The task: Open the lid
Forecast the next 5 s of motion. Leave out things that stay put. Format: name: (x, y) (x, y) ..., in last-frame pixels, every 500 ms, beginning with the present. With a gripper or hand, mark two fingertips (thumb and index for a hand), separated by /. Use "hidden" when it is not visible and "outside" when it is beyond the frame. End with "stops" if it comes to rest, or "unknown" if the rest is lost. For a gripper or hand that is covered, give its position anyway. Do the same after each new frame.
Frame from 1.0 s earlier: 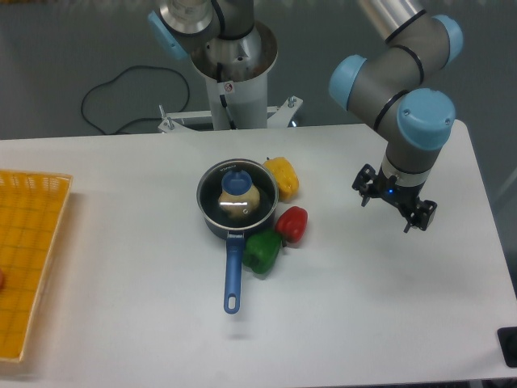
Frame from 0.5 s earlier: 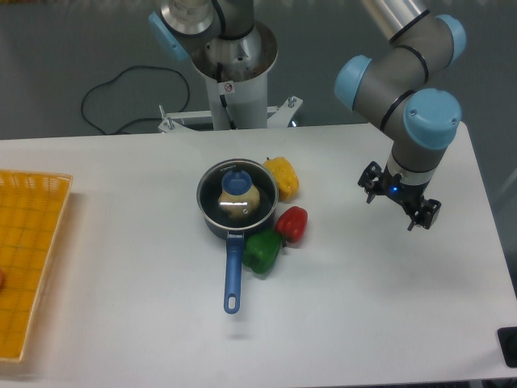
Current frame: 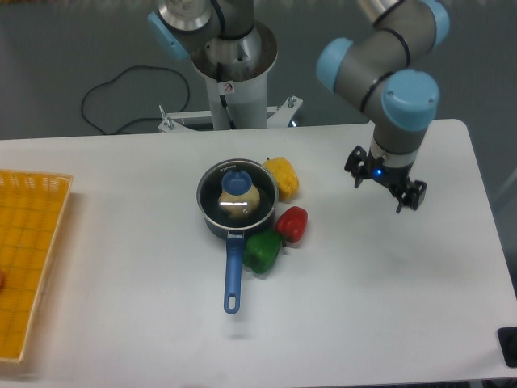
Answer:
glass lid with blue knob: (238, 193) (238, 193) (271, 215) (227, 228) (212, 229) stops
dark saucepan with blue handle: (237, 210) (236, 210) (268, 231) (222, 246) (208, 247) stops
beige bread roll: (239, 200) (239, 200) (273, 221) (234, 231) (220, 232) stops
red bell pepper: (292, 225) (292, 225) (325, 236) stops
green bell pepper: (262, 251) (262, 251) (285, 276) stops
human hand: outside (232, 277)/(218, 274) (249, 302)/(238, 294) (190, 313)/(181, 304) outside outside outside outside outside outside outside
gripper: (396, 210)/(359, 186) (371, 202)/(332, 182) (332, 205)/(293, 185) (319, 198)/(279, 178) (314, 200)/(274, 180) (271, 203)/(232, 185) (236, 210)/(198, 192) (232, 222)/(195, 203) (231, 230)/(194, 210) stops

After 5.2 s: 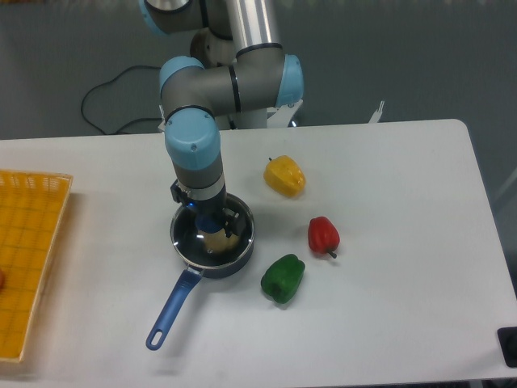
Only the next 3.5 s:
glass lid with blue knob: (212, 230) (212, 230) (212, 230) (215, 226) (229, 221) (264, 216) (313, 204) (364, 188)
gripper: (229, 232)/(195, 213) (223, 231)/(201, 219) (218, 229)/(205, 222) (217, 229)/(204, 222) (231, 221)/(219, 214) (263, 218)/(251, 212) (324, 205)/(311, 199) (369, 187)/(357, 180)

